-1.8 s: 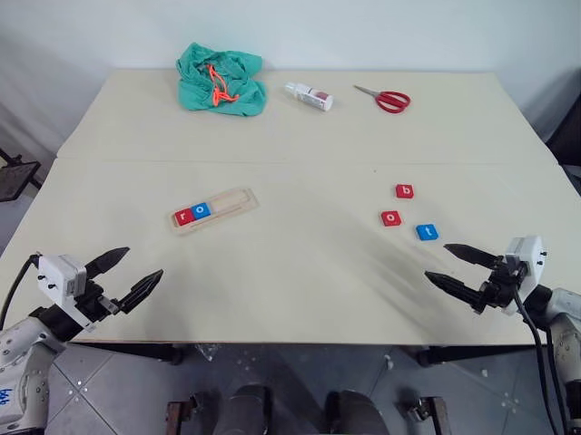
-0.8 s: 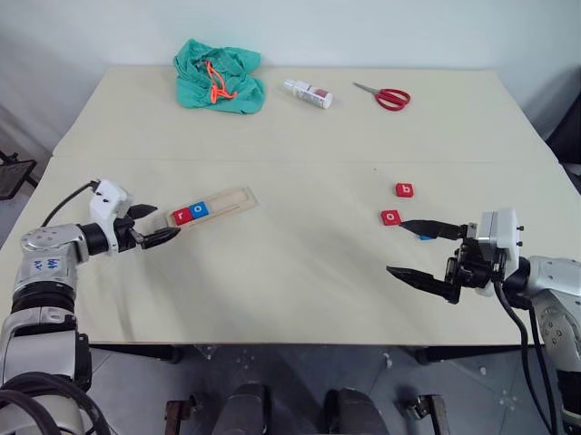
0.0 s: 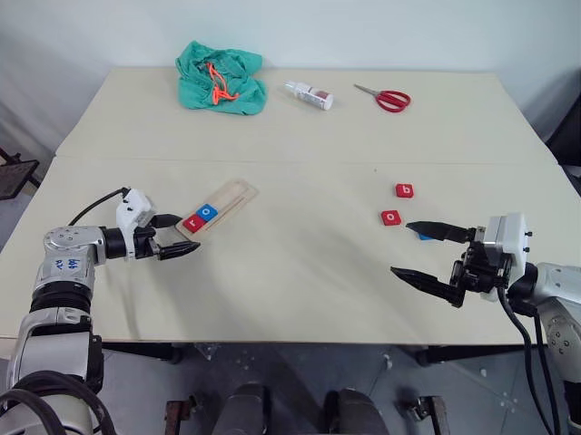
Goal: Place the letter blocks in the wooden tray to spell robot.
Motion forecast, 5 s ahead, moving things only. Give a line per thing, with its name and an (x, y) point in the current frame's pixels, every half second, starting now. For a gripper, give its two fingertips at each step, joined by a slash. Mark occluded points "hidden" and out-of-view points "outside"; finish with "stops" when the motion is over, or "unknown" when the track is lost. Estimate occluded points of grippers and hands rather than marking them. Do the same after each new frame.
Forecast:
wooden tray: (216, 211) (221, 210) (249, 223) (308, 254) (337, 274) (340, 285) (340, 287) stops
red letter r block: (193, 223) (197, 222) (222, 232) (276, 256) (302, 271) (305, 281) (305, 284) stops
blue letter o block: (207, 213) (211, 212) (238, 224) (294, 252) (321, 270) (325, 280) (325, 283) (324, 283) stops
left gripper: (182, 218)/(201, 244) (188, 216)/(207, 239) (216, 223)/(231, 248) (272, 243)/(280, 275) (300, 257)/(303, 293) (304, 266)/(305, 303) (296, 250)/(299, 292) (275, 234)/(280, 280) (257, 251)/(264, 296) (256, 253)/(261, 299) (251, 253)/(257, 299)
right gripper: (406, 225)/(390, 267) (404, 224)/(389, 267) (409, 236)/(398, 280) (424, 262)/(422, 308) (440, 266)/(439, 311) (450, 254)/(446, 296) (447, 250)/(439, 291) (449, 238)/(426, 268) (454, 221)/(414, 234) (447, 225)/(407, 237) (444, 208)/(405, 216)

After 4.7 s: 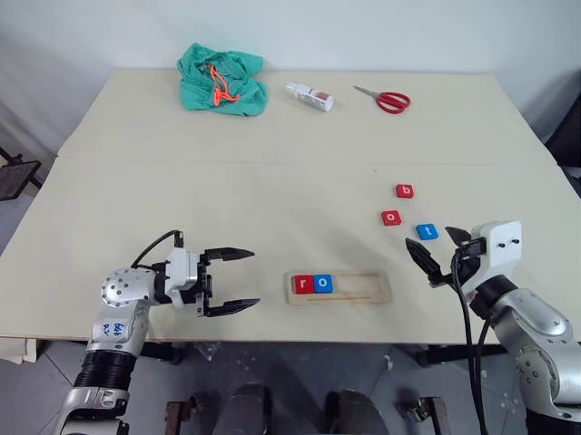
red letter b block: (404, 191) (397, 189) (392, 187) (393, 197) (401, 228) (409, 259) (417, 276) (413, 280) (411, 279) (410, 277) (409, 275)
red letter o block: (391, 217) (385, 216) (380, 214) (379, 214) (381, 215) stops
blue letter t block: (427, 232) (420, 230) (414, 228) (413, 228) (416, 228) stops
left gripper: (255, 254)/(261, 300) (249, 254)/(256, 300) (244, 256)/(252, 303) (241, 259)/(249, 306) (240, 262)/(245, 309) (238, 264)/(241, 312) (239, 266)/(240, 314) (237, 266)/(239, 314) (234, 263)/(236, 312) (229, 265)/(233, 314) (228, 266)/(232, 315)
right gripper: (445, 227)/(405, 238) (435, 203)/(398, 209) (411, 189)/(379, 194) (404, 196)/(375, 199) (413, 226)/(386, 229) (421, 256)/(397, 259) (429, 273)/(407, 275) (433, 267)/(390, 267) (428, 264)/(411, 301) (426, 259)/(417, 290) (416, 262)/(412, 286)

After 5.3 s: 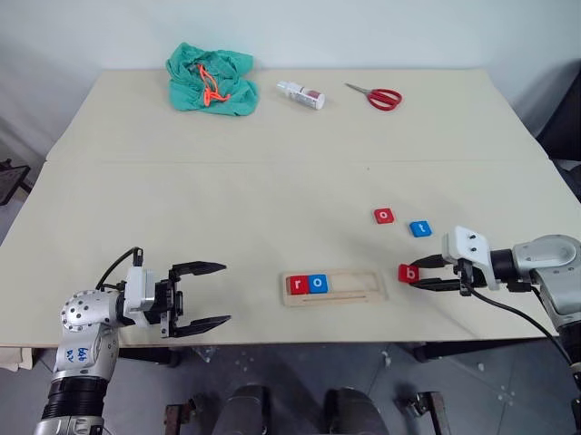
red letter b block: (409, 274) (372, 260) (347, 279) (339, 283) stops
left gripper: (227, 266)/(231, 316) (233, 264)/(237, 313) (234, 268)/(238, 317) (235, 273)/(239, 322) (235, 272)/(240, 322) (235, 270)/(241, 320) (238, 268)/(244, 317) (239, 264)/(244, 313) (238, 266)/(245, 315) stops
right gripper: (410, 264)/(409, 284) (374, 251)/(372, 271) (348, 269)/(348, 290) (340, 272)/(341, 293) (337, 266)/(339, 299) (355, 264)/(354, 305) (416, 242)/(394, 270) (432, 234)/(402, 255) (415, 222)/(384, 235) (396, 208)/(361, 217) (393, 211)/(365, 216)

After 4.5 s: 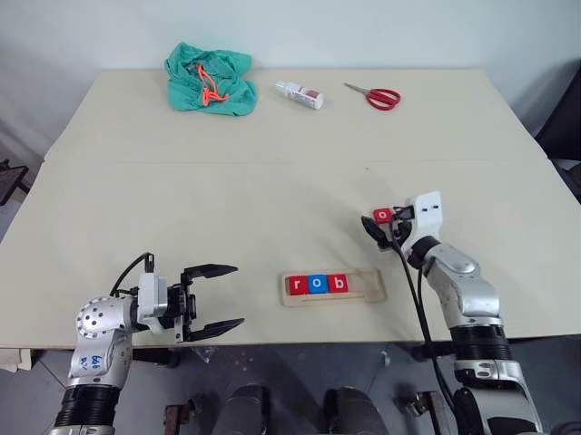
red letter o block: (383, 216) (381, 216) (379, 208) (390, 240) (401, 272) (404, 280) (405, 280) (403, 279) (389, 280) (370, 281) (360, 282)
left gripper: (238, 268)/(245, 319) (238, 268)/(244, 319) (239, 262)/(244, 313) (240, 262)/(244, 312) (241, 262)/(243, 312) (237, 263)/(239, 313) (231, 270)/(234, 320) (228, 273)/(233, 324) (228, 270)/(234, 321) (229, 266)/(235, 316) (230, 263)/(236, 313)
right gripper: (396, 208)/(361, 217) (393, 211)/(365, 216) (389, 202)/(368, 208) (402, 234)/(378, 238) (415, 266)/(388, 267) (421, 263)/(388, 279) (406, 261)/(397, 296) (399, 266)/(400, 292) (383, 267)/(386, 292) (366, 267)/(368, 295) (355, 264)/(357, 299)

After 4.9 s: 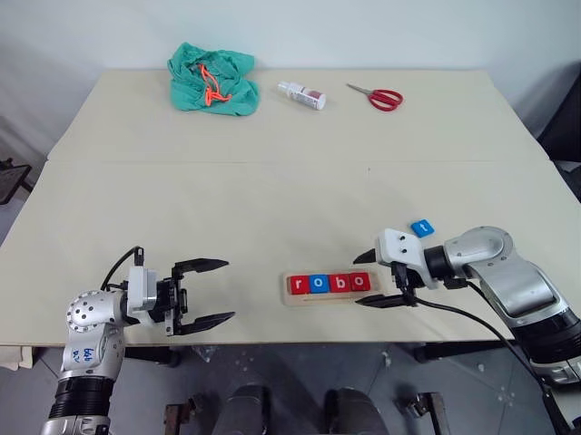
right gripper: (352, 263)/(354, 302) (366, 271)/(367, 288) (375, 274)/(375, 278) (376, 272)/(376, 275) (377, 269)/(377, 272) (378, 255)/(377, 259) (409, 245)/(403, 248) (455, 253)/(433, 257) (458, 233)/(421, 240) (436, 222)/(408, 232) (436, 225)/(412, 231)

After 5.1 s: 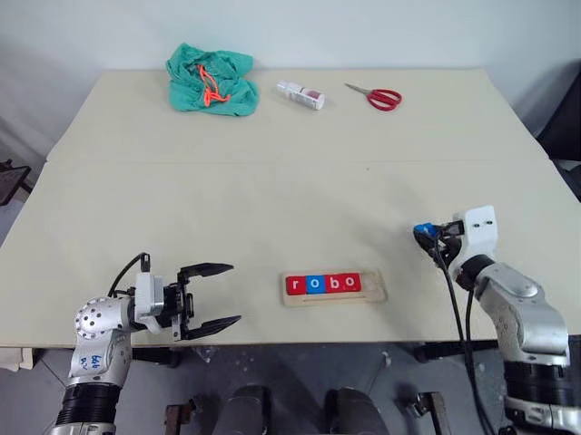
blue letter t block: (426, 231) (417, 271) (412, 276) (409, 282) (409, 282) (402, 274) (383, 272) (374, 277) (375, 280) stops
right gripper: (437, 227)/(414, 231) (428, 267)/(404, 270) (427, 259)/(402, 276) (418, 256)/(398, 287) (406, 256)/(405, 292) (396, 258)/(400, 286) (379, 262)/(380, 284) (371, 267)/(371, 285) (372, 271)/(372, 282) (374, 275)/(374, 280) (371, 280)/(371, 283)

